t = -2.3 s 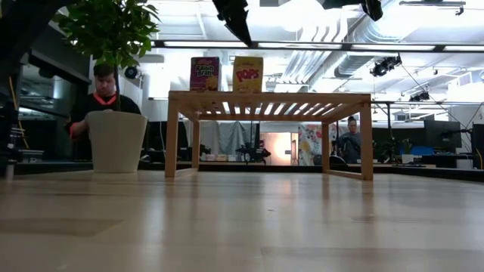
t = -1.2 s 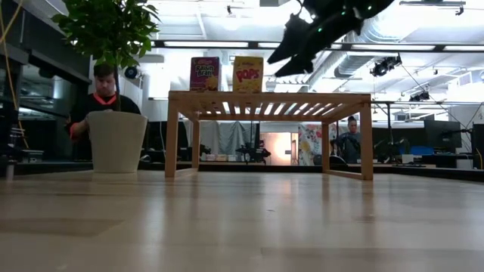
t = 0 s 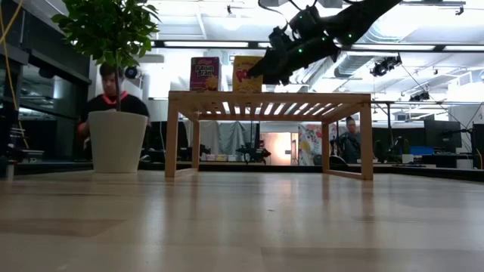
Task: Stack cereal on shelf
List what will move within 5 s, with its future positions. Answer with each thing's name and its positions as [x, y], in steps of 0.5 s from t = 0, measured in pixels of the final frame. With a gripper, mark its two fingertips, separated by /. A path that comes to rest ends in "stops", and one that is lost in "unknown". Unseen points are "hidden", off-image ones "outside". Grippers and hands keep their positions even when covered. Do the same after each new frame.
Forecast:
yellow Pops cereal box: [247, 76] [241, 74] [237, 76] [238, 80] [241, 83] stops
robot's right gripper: [247, 73]/[251, 81] [244, 58]/[247, 62] [233, 63]/[235, 66] [236, 67]/[237, 71] [236, 69]/[237, 72] [237, 65]/[240, 72] [248, 31]/[246, 43] outside outside outside outside

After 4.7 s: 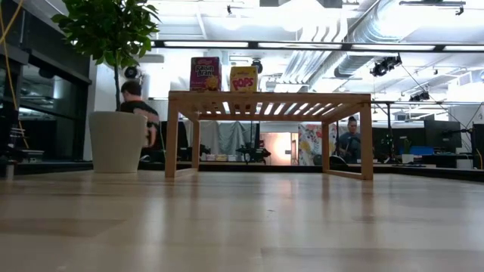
yellow Pops cereal box: hidden hidden hidden hidden hidden hidden hidden [382, 13] [273, 16] [267, 51] [263, 70]
robot's right gripper: outside outside outside outside outside outside outside outside outside [266, 42]/[268, 44] [264, 52]/[267, 55]

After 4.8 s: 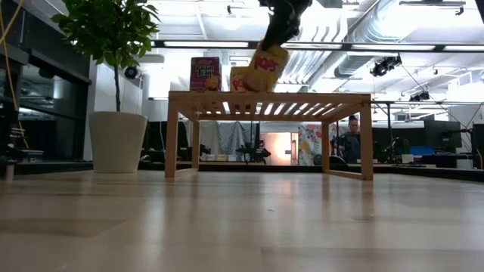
yellow Pops cereal box: [265, 68] [260, 73] [260, 73] [261, 72] [261, 72] [260, 71] [254, 70] [245, 71] [244, 74] stops
robot's right gripper: [263, 50]/[266, 53] [256, 48]/[259, 52] [267, 25]/[270, 35] [294, 43]/[296, 55] [270, 55]/[273, 67] [263, 65]/[265, 75] [255, 50]/[257, 54] [245, 61]/[248, 65] [243, 64]/[245, 68] [243, 58]/[248, 65] [257, 17]/[260, 29]

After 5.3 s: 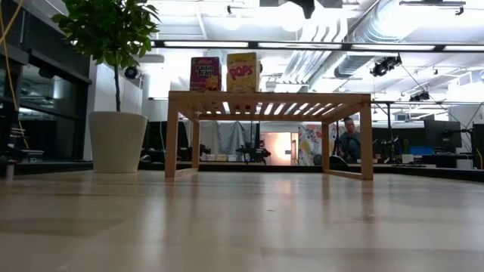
red Froot Loops cereal box: hidden hidden hidden hidden hidden hidden hidden hidden [210, 16] [215, 28] [228, 23]
robot's left gripper: outside outside outside outside outside outside outside outside [196, 3]/outside [204, 16]/[203, 5] [210, 13]/outside
robot's right gripper: outside outside outside outside outside outside outside outside outside/[242, 4] [232, 6]/[235, 29] [233, 20]/[236, 37]

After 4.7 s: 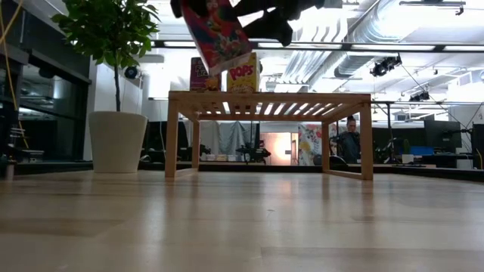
red Froot Loops cereal box: [216, 32] [236, 17] [255, 4] [280, 6] [321, 24] [302, 50] [278, 69] [274, 78] [272, 83] stops
robot's left gripper: [207, 19]/[207, 9] [214, 6]/outside outside outside outside outside outside stops
robot's right gripper: [232, 19]/[237, 38] [234, 9]/[234, 30] [238, 1]/[236, 22] [269, 12]/[266, 29] [309, 32]/[311, 44] [284, 60]/[289, 66] [268, 74]/[269, 81] [264, 85]/[266, 91] [264, 91]/[266, 97] stops

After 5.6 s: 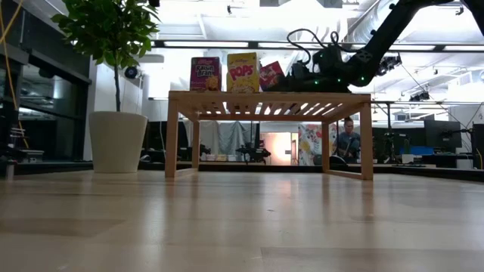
robot's right gripper: [266, 92]/[267, 100] [268, 92]/[270, 102] [270, 85]/[269, 96] [266, 76]/[265, 88] [265, 71]/[264, 84] [268, 54]/[266, 67] [284, 21]/[277, 36] outside outside outside outside

